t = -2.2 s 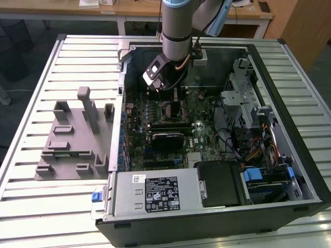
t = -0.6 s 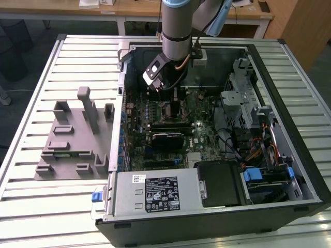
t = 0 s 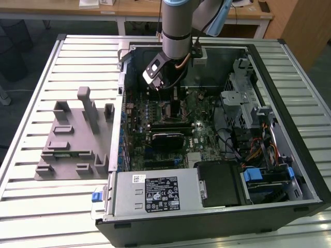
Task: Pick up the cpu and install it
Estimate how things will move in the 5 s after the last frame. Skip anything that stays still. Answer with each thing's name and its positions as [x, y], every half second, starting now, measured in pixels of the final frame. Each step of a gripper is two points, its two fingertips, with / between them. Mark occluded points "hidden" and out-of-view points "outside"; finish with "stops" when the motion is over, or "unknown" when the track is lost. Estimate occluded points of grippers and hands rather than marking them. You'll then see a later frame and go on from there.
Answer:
gripper: [170, 131]/[169, 119] [170, 129]/[170, 117] [170, 129]/[170, 117] [170, 127]/[170, 119] stops

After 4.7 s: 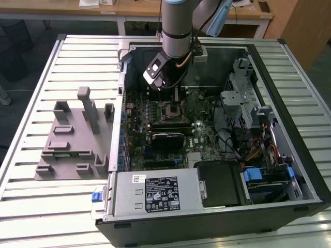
gripper: [170, 125]/[170, 125] [170, 125]/[170, 125] [170, 126]/[170, 125] [170, 125]/[170, 125] [170, 121]/[170, 121] [171, 117]/[171, 117] [171, 112]/[171, 112] [171, 109]/[171, 109] stops

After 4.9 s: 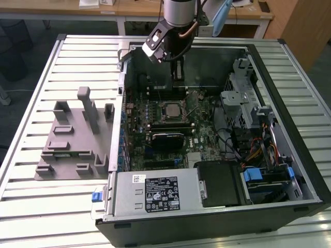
gripper: [171, 108]/[171, 108] [175, 108]/[175, 108] [182, 108]/[182, 108] [189, 108]/[189, 108] [197, 108]/[197, 108] [204, 108]/[204, 108] [205, 110]/[205, 110] [205, 113]/[205, 112] [205, 114]/[204, 114] [204, 114]/[204, 114] [201, 114]/[201, 114]

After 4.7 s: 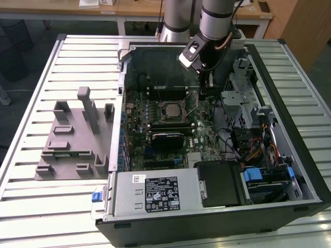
metal CPU socket retention frame: [190, 104] [188, 103] [186, 102] [183, 102] [179, 104] [174, 109] stops
gripper: [203, 114]/[203, 114] [199, 114]/[199, 114] [194, 114]/[194, 114] [188, 114]/[188, 114] [183, 115]/[183, 114] [177, 115]/[177, 115] [172, 115]/[172, 115] [170, 116]/[170, 116] [170, 118]/[170, 118] stops

